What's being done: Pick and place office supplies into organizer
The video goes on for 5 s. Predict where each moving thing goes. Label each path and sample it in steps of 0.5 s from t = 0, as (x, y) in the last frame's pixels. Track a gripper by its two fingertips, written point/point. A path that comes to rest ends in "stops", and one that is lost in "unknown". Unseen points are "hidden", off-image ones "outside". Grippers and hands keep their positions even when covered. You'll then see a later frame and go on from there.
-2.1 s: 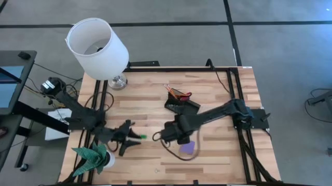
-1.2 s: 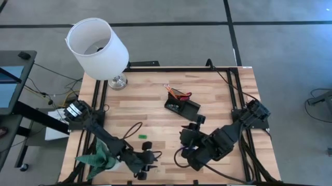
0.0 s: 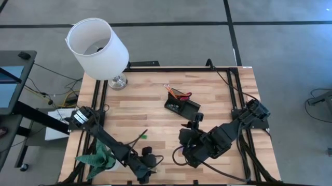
small metal paper clip: (157, 171) (157, 171) (157, 171) (157, 171) hidden hidden hidden hidden hidden hidden (175, 107)
robot's left gripper: (157, 166)/(156, 173) (157, 167)/(156, 175) (156, 168)/(156, 175) (154, 165)/(154, 172) (154, 166)/(155, 168) (161, 146)/(161, 147) (170, 113)/(171, 114) (171, 106)/(172, 107) (172, 105)/(173, 106) (172, 105)/(174, 108) (168, 106)/(170, 110)
robot's right gripper: (181, 130)/(182, 125) (181, 128)/(182, 123) (181, 129)/(182, 124) (181, 130)/(182, 124) (181, 130)/(182, 125) (181, 130)/(182, 125) (183, 129)/(184, 124) (181, 124)/(183, 119) (181, 122)/(182, 117) (181, 122)/(182, 117) (187, 120)/(188, 115)

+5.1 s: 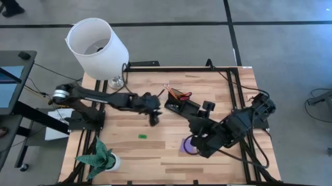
robot's left gripper: (163, 108)/(165, 112) (144, 129)/(144, 133) (141, 134)/(141, 138) (142, 136)/(141, 140) (143, 134)/(142, 138) (146, 135)/(145, 139) (145, 136)/(147, 140) (149, 135)/(152, 139) (149, 134)/(152, 137) (151, 133)/(152, 134) (162, 124)/(162, 125)
robot's right gripper: (188, 120)/(190, 114) (191, 124)/(193, 119) stops

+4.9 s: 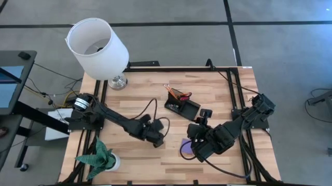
robot's left gripper: (158, 129)/(158, 130) (170, 105)/(170, 105) (173, 104)/(173, 104) (173, 107)/(173, 107) (162, 102)/(162, 102) (152, 93)/(152, 95) stops
robot's right gripper: (191, 125)/(192, 120) (192, 126)/(193, 122) (191, 125)/(193, 120) (193, 127)/(194, 122) (190, 159)/(191, 155) (186, 155)/(188, 150) (186, 152)/(189, 143) (187, 152)/(189, 142) (186, 150)/(188, 143) (186, 146)/(187, 145) (188, 129)/(188, 129)

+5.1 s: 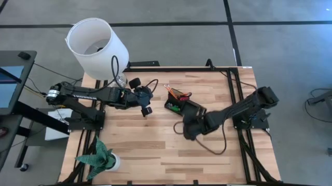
robot's left gripper: (150, 91)/(152, 96) (150, 91)/(152, 96) (151, 92)/(152, 97) (151, 92)/(152, 97) (150, 92)/(152, 97) (150, 92)/(152, 97) (150, 93)/(152, 97) (150, 92)/(152, 97) (133, 93)/(135, 97) (111, 86)/(115, 90) (126, 106)/(126, 110)
robot's right gripper: (189, 122)/(189, 122) (190, 107)/(190, 107) (190, 109)/(191, 108) (188, 111)/(191, 108) (187, 110)/(188, 109) (186, 110)/(186, 110) (187, 112)/(187, 112) (186, 110)/(186, 110) (200, 119)/(200, 119) (216, 118)/(216, 118) (217, 132)/(217, 132)

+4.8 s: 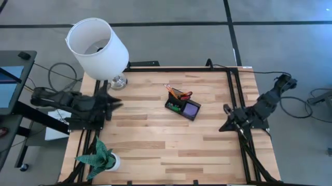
robot's left gripper: (120, 97)/(121, 101) (125, 107)/(125, 111) (124, 106)/(124, 110) (129, 110)/(128, 114) (130, 113)/(129, 117) stops

